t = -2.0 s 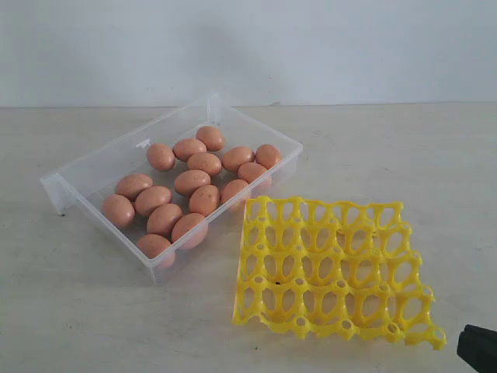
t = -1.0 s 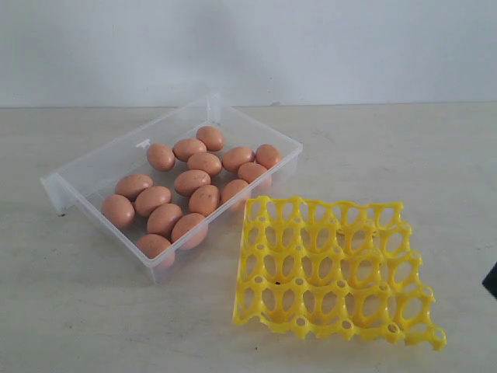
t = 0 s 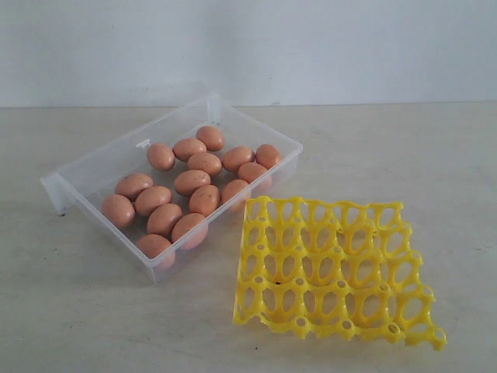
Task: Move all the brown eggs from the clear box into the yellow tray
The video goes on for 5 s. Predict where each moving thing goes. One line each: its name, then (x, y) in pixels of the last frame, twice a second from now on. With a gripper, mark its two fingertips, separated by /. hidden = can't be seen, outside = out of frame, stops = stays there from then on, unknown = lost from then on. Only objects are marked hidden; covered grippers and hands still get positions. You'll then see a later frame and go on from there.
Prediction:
brown egg: (192, 183) (192, 183) (192, 183) hidden hidden hidden hidden hidden hidden (293, 170) (275, 196)
robot's right gripper: outside (294, 109)/(294, 109) (176, 176)/(177, 172) (155, 181)/(163, 144) (171, 203)/(178, 168) (171, 188)/(182, 162) (126, 142)/(156, 131) (317, 90)/(353, 67) outside (278, 125)/(290, 128) (253, 190)/(267, 183)

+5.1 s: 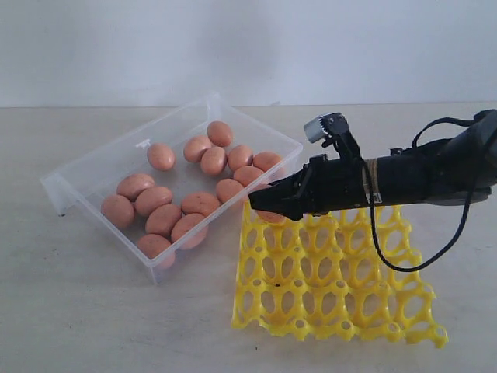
brown egg: (200, 205) (200, 205) (200, 205) (200, 205) (200, 205) (200, 205) (200, 205) (200, 205) (200, 204) (203, 203) (198, 168)
robot's right gripper: (248, 201)/(263, 191) (247, 200)/(263, 189) (246, 201)/(263, 187) (240, 166)/(257, 152) (140, 92)/(141, 92) (158, 155)/(158, 155) (155, 211)/(173, 176) (178, 200)/(194, 166) (175, 212)/(193, 180) (180, 216)/(197, 188) (193, 210)/(210, 188)

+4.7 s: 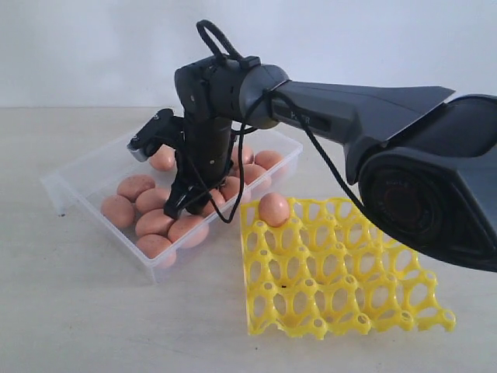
brown egg: (207, 202) (192, 145) hidden hidden (378, 75) (322, 170) (304, 183) (304, 187) (304, 192) (306, 200) (309, 206)
brown egg: (235, 191) (229, 194) (216, 205) (213, 208) stops
robot's right gripper: (189, 211)/(205, 188) (178, 178)/(197, 157) outside/(44, 7) (58, 25)/(108, 23) (345, 56)/(386, 53) (303, 157)/(313, 156) (283, 187)/(301, 171) (283, 191)/(302, 176) (283, 194)/(302, 179) (283, 198)/(301, 182) (280, 191)/(305, 174)

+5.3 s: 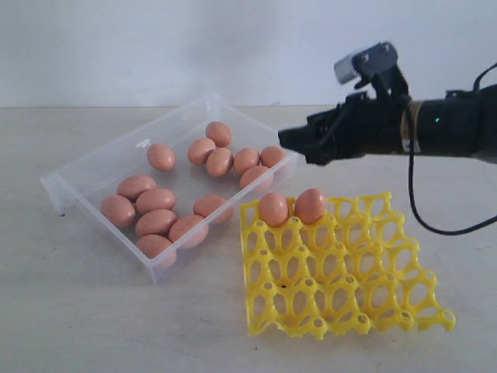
brown egg: (156, 223) (156, 223) (156, 223) (156, 223) (156, 223) (156, 223) (156, 223) (156, 223) (153, 216) (140, 181) (183, 160)
brown egg: (136, 188) (136, 188) (136, 188) (136, 188) (136, 188) (136, 188) (134, 187) (131, 185) (128, 184) stops
robot's right gripper: (277, 137)/(304, 120) (184, 35)/(185, 35) (247, 90)/(247, 90) (137, 173)/(137, 173) (136, 188)/(136, 188) (131, 212)/(138, 191) (143, 233)/(143, 200) (154, 227)/(160, 197) (146, 233)/(154, 203) (138, 225)/(155, 199) (110, 136)/(146, 134)

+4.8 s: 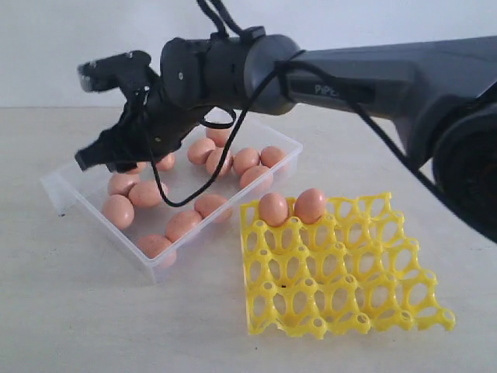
brown egg: (132, 160) (259, 159) (358, 161) (348, 176) (339, 192) (339, 200) (339, 202) (339, 203) hidden hidden hidden
brown egg: (124, 184) (131, 185) (136, 185) (136, 185) (136, 185) (136, 185) (136, 185) (136, 185) hidden hidden hidden
brown egg: (148, 194) (148, 200) (148, 204) stops
robot's right gripper: (105, 165)/(137, 151) (238, 79)/(273, 87) (346, 172)/(357, 168) (338, 187)/(358, 175) (327, 198)/(346, 189) (325, 197)/(348, 188) (324, 166)/(351, 162) (146, 67)/(146, 67) (145, 139)/(145, 139) (134, 198)/(154, 179) (131, 209)/(157, 176)

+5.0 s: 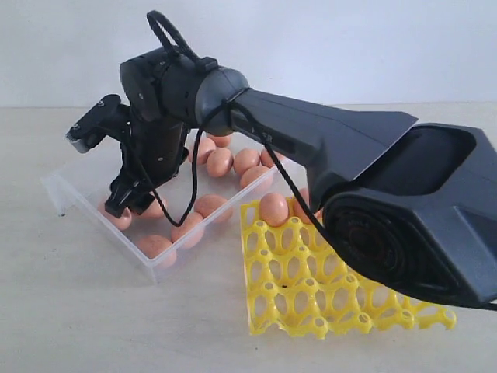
brown egg: hidden (136, 185) hidden (123, 138) hidden (346, 66) (377, 84) (392, 159) (389, 179) (381, 189) (369, 193)
brown egg: (148, 204) (152, 204) (153, 203) (154, 200) (167, 211) (171, 214) stops
brown egg: (114, 214) (115, 211) (116, 213) (120, 212) (140, 206) (144, 206) stops
robot's right gripper: (131, 209)/(157, 176) (135, 221)/(158, 192) (135, 215)/(159, 195) (110, 158)/(142, 142) outside/(21, 82) (250, 82)/(290, 76) (364, 38)/(380, 46) (368, 155)/(384, 157) (370, 183)/(387, 179) (361, 188)/(377, 184) (346, 197)/(363, 189)

